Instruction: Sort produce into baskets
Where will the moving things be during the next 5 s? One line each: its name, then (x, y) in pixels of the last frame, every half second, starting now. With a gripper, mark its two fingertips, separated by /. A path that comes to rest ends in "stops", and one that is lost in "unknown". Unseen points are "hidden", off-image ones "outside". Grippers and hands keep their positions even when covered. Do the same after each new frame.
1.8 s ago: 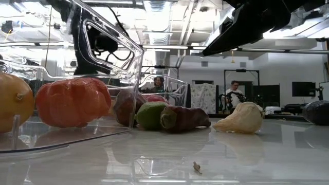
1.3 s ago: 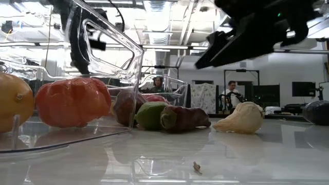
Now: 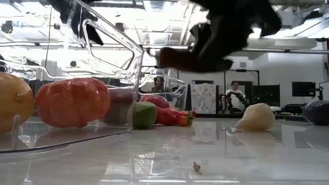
dark brown chili pepper: (189, 60) (106, 73) (34, 100) (31, 115) (31, 114) (27, 114) stops
orange pumpkin: (73, 102) (72, 99) (82, 98) (92, 100) (90, 101) (85, 101) stops
green lime: hidden hidden hidden (64, 114) (64, 114) hidden (84, 66) (105, 62) hidden hidden hidden
robot's left gripper: (103, 44)/(100, 40) (99, 34)/(95, 28) (76, 65)/(77, 56) (68, 97)/(71, 90) (76, 107)/(79, 104) (72, 113)/(71, 114) (75, 109)/(74, 110) (117, 57)/(118, 53) (128, 71)/(131, 71) (126, 71)/(131, 72) (119, 51)/(121, 47)
robot's right gripper: (193, 68)/(185, 68) (113, 4)/(112, 12) (97, 12)/(100, 24) (163, 35)/(159, 43) (189, 57)/(182, 61) (188, 56)/(181, 61) (188, 57)/(181, 61) (207, 49)/(202, 51) (208, 58)/(204, 60) (209, 58)/(204, 62) (199, 87)/(194, 86)

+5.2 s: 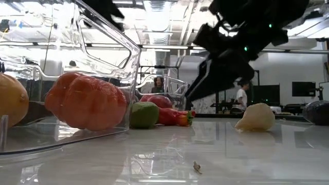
red chili pepper: (163, 116) (163, 116) (163, 116) (163, 116) (163, 116) (163, 116) (163, 116) (163, 116) (163, 115) (164, 98) (158, 39)
small red strawberry: (183, 120) (186, 120) (194, 105) (174, 65) (154, 58) hidden hidden hidden hidden hidden hidden
robot's left gripper: (122, 28)/(124, 19) (120, 16)/(122, 3) (119, 19)/(120, 6) (122, 28)/(123, 19) outside outside outside outside outside outside outside
robot's right gripper: (189, 100)/(185, 97) (184, 124)/(181, 118) (191, 107)/(190, 105) (168, 53)/(169, 54) (139, 47)/(141, 49) (144, 62)/(150, 65) (179, 90)/(180, 90) (180, 119)/(180, 115) (181, 120)/(181, 118) (189, 108)/(189, 107) (185, 40)/(185, 42)

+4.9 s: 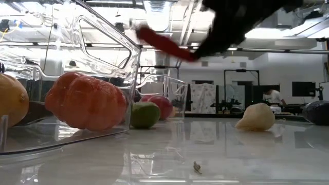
orange pumpkin: (85, 101) (85, 101) (85, 100) (79, 102) stops
green lime: (144, 115) (144, 115) (144, 115) (144, 115) (144, 115) (144, 115) (143, 115) (158, 99) (166, 62) (169, 79) (171, 111)
red chili pepper: (164, 44) (132, 17) (46, 59) (39, 87) (33, 86) stops
robot's right gripper: (191, 57)/(191, 59) (160, 20)/(160, 23) (114, 24)/(115, 33) (165, 75)/(161, 78) (152, 92)/(149, 93) (146, 104)/(144, 100) (140, 121)/(140, 114) (156, 114)/(155, 110) (172, 60)/(174, 59) (167, 65)/(171, 67) (231, 84)/(220, 87)

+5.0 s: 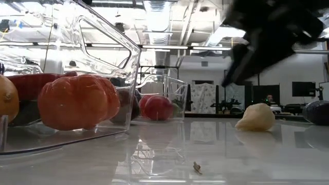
garlic bulb: (257, 118) (255, 118) (254, 118) (247, 96) (213, 56) (139, 7) (102, 61) (112, 62) stops
dark eggplant: (320, 113) (320, 113) (320, 113) (320, 113) (320, 113) (320, 113) (320, 113) (320, 113) (320, 113) (311, 108) (268, 82)
robot's right gripper: (231, 84)/(220, 87) (243, 109)/(234, 110) (244, 128)/(236, 126) (238, 101)/(232, 101) (210, 62)/(207, 68) (118, 9)/(121, 19) (107, 27)/(108, 43) (265, 93)/(250, 88) (328, 93)/(306, 85) (328, 104)/(310, 91) outside/(324, 106)

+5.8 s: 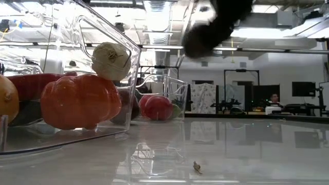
garlic bulb: (112, 62) (114, 63) (116, 64) (119, 68) stops
green lime: (172, 112) (172, 112) (172, 112) (172, 112) (172, 112) (172, 112) (174, 112) (176, 112) stops
dark eggplant: (199, 42) (125, 45) (51, 49) (32, 94) (29, 97) stops
clear plastic basket: (147, 100) (147, 100) (147, 100) (147, 100) (147, 100) (147, 100) (150, 100) (152, 100) stops
robot's left gripper: outside (108, 35)/(111, 29) (100, 68)/(104, 66) (91, 88)/(98, 87) (96, 94)/(96, 96) (104, 93)/(96, 97) (115, 100)/(103, 104) (113, 106)/(103, 110) (107, 104)/(99, 108) (108, 75)/(102, 78) (127, 66)/(126, 67)
robot's right gripper: (208, 50)/(205, 58) (126, 3)/(126, 23) outside/(95, 27) (162, 15)/(159, 30) (198, 44)/(193, 51) (202, 56)/(197, 62) (205, 63)/(199, 69) (204, 65)/(199, 70) (205, 65)/(200, 70) (211, 63)/(207, 69) (209, 63)/(207, 69)

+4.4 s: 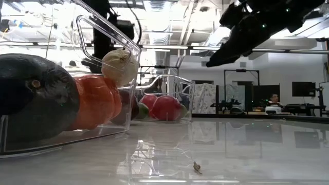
dark purple round fruit: (121, 107) (121, 107) (121, 107) (121, 107) (121, 107) (121, 102) (126, 77) (132, 63) (145, 89) (152, 105) (151, 105)
red grape bunch: hidden hidden (133, 96) (133, 105) stops
robot's left gripper: (107, 81)/(101, 85) (123, 64)/(122, 65) (128, 71)/(125, 65) (130, 67)/(121, 63) (129, 98)/(116, 98) (126, 105)/(114, 107) (128, 67)/(120, 62) (133, 56)/(126, 53) (142, 59)/(142, 61) (137, 60)/(138, 62) (129, 44)/(134, 44)
robot's right gripper: (209, 60)/(206, 66) (209, 64)/(207, 69) (210, 63)/(207, 69) (210, 62)/(208, 69) (214, 58)/(210, 65) (215, 57)/(211, 64) (216, 57)/(211, 64) (216, 58)/(212, 65) (215, 56)/(211, 63) (210, 64)/(209, 68) (186, 75)/(190, 78)

